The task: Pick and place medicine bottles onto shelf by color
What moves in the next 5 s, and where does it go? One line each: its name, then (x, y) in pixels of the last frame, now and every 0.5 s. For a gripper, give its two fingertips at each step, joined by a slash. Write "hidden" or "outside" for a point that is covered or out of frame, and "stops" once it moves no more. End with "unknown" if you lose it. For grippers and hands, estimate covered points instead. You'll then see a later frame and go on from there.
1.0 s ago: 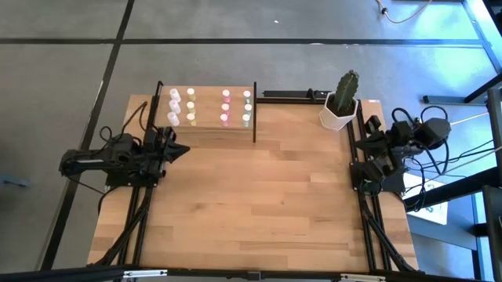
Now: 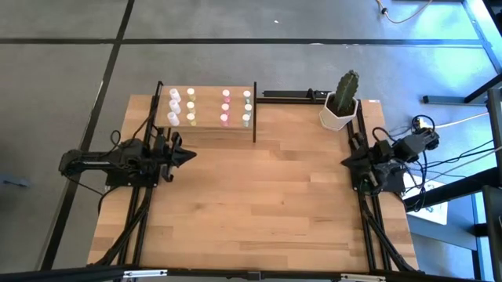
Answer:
robot's right gripper: (342, 162)/(342, 162) (327, 174)/(327, 174) (321, 173)/(321, 173) (319, 169)/(319, 168) stops

